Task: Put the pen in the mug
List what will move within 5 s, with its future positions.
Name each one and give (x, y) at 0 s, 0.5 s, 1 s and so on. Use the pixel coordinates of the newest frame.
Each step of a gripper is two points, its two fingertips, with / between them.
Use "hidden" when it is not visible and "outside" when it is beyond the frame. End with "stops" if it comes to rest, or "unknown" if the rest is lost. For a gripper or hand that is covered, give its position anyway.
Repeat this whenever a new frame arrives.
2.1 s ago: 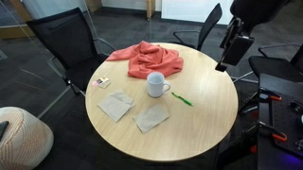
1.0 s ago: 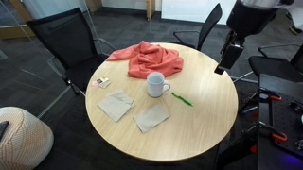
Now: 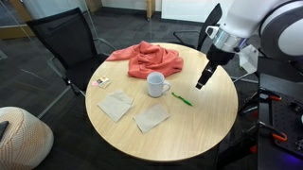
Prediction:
green pen: (182, 99) (182, 99) (182, 99) (182, 99) (182, 99) (182, 99) (182, 99) (183, 99) (183, 98) (188, 85) (194, 70)
gripper: (204, 76)/(198, 87) (198, 81)/(190, 91) (193, 82)/(185, 91) (193, 87)/(185, 96) (191, 88)/(183, 97) (186, 87)/(177, 96) (183, 88)/(175, 97) (179, 92)/(175, 96) (177, 92)/(176, 93) (179, 81)/(178, 82) (183, 65)/(182, 67)

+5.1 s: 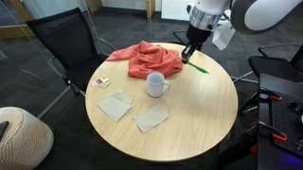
green pen: (195, 66) (198, 62) (198, 64) (194, 65) (183, 67) (173, 64) (167, 61) (163, 61) (159, 62) (156, 63) (155, 64)
gripper: (185, 61)/(184, 63) (188, 58)/(187, 59) (188, 58)/(187, 59) (184, 61)/(183, 62) (173, 63)/(173, 64) (164, 60)/(164, 62) (159, 55)/(160, 56) (157, 59)/(158, 60) (155, 60)/(156, 62) (152, 59)/(154, 61) (151, 61)/(153, 62)

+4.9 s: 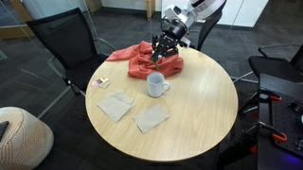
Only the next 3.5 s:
green pen: (154, 64) (155, 66) (156, 69) (154, 71) (153, 72) (154, 76) (153, 84) (154, 85)
gripper: (151, 61)/(153, 62) (152, 63)/(154, 65) (152, 66)/(154, 67) (151, 68)/(153, 69) (150, 70)/(152, 71) (151, 72)/(154, 74) (148, 68)/(159, 76) (148, 67)/(161, 76)

